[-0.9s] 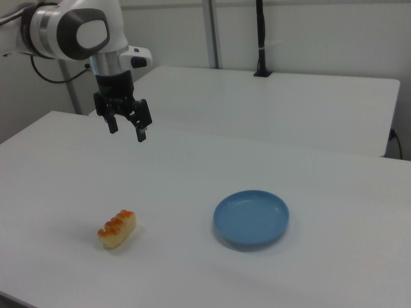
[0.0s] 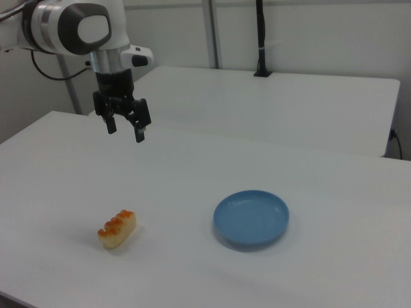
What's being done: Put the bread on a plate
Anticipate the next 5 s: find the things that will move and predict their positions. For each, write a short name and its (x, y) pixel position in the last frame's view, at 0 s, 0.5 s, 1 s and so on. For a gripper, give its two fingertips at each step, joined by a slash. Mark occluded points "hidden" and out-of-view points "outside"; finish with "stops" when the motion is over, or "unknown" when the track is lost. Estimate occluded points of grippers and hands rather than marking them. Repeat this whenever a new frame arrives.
bread with orange topping: (117, 228) (117, 228) (117, 228) (117, 228) (120, 224) (140, 189) (167, 171) (211, 191) (250, 209) (251, 211) (252, 213)
gripper: (139, 141)/(114, 134) (137, 148)/(112, 141) (124, 182)/(98, 176) (122, 215)/(97, 209) (123, 233)/(99, 228) (123, 220)/(117, 219) (173, 172)/(166, 170) (237, 195)/(230, 192) (254, 217)/(239, 210) (253, 190)/(230, 179) (174, 136)/(149, 127)

